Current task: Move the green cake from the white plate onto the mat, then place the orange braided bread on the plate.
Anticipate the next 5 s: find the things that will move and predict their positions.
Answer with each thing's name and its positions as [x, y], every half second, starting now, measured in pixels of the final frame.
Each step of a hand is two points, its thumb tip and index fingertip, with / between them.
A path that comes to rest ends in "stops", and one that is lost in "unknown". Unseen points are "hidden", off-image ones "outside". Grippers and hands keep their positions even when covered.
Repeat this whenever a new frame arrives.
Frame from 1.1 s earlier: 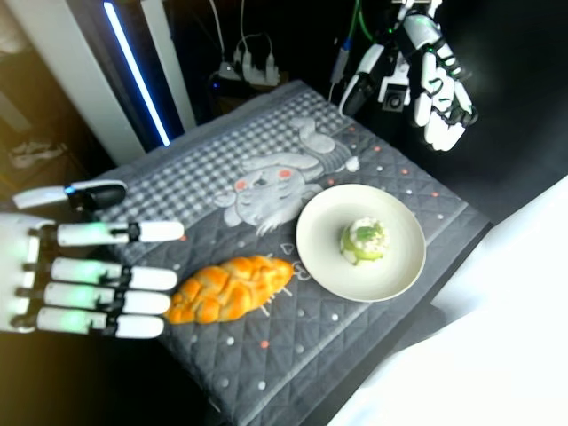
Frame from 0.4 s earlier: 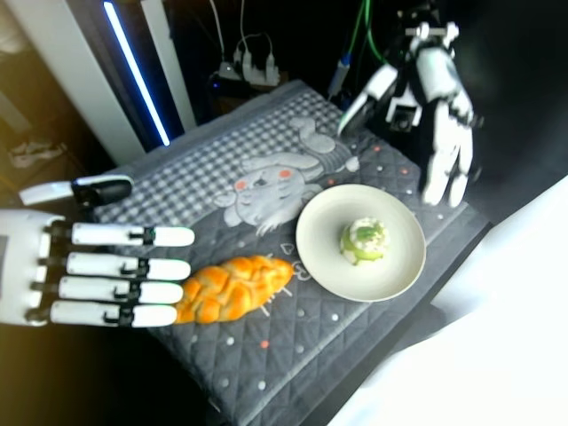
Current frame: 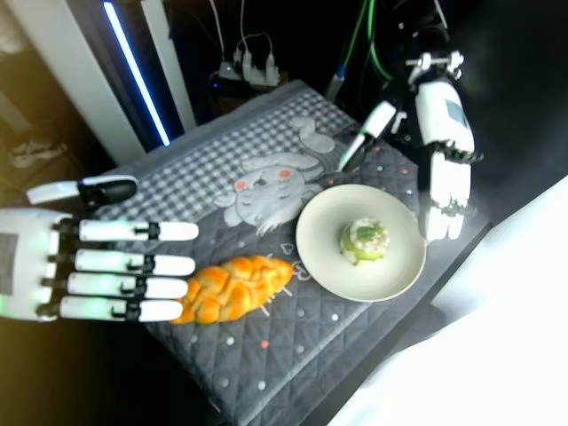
green cake: [364, 241] [364, 241] [364, 241] [347, 198] [331, 156] [283, 128] [278, 132] [263, 158] [248, 182] [232, 191] [220, 193]
left robot hand: [136, 185]/[196, 231] [138, 180]/[201, 229] [144, 173]/[208, 210] [145, 171]/[209, 208] [146, 168]/[211, 205] [146, 167]/[210, 203] [145, 165]/[210, 203] [158, 162]/[228, 193] [211, 164]/[301, 181] [211, 203]/[294, 236] [212, 232]/[296, 273]
right robot hand: [342, 170]/[430, 239] [314, 195]/[374, 273] [331, 210]/[376, 276] [323, 176]/[355, 229] [314, 142]/[333, 182] [272, 111]/[277, 145] [269, 114]/[270, 148] [267, 108]/[264, 166] [280, 107]/[287, 158] [275, 108]/[280, 159] [269, 104]/[274, 157]

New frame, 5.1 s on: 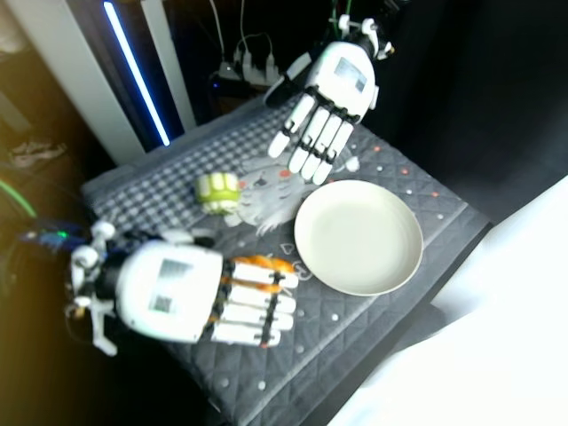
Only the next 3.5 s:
orange braided bread: [227, 290] [226, 289] [226, 275] [254, 240] [299, 221] [328, 232] [343, 244] [357, 254]
left robot hand: [212, 238]/[296, 280] [209, 261]/[278, 298] [218, 259]/[267, 281] [246, 223]/[300, 245] [299, 203]/[344, 218] [332, 212]/[372, 225] [348, 204]/[401, 213] [361, 189]/[432, 193]
right robot hand: [268, 104]/[272, 156] [270, 107]/[274, 158] [272, 106]/[282, 157] [286, 100]/[317, 153] [301, 104]/[334, 144] [291, 101]/[325, 145] [286, 101]/[319, 146] [284, 102]/[315, 146]

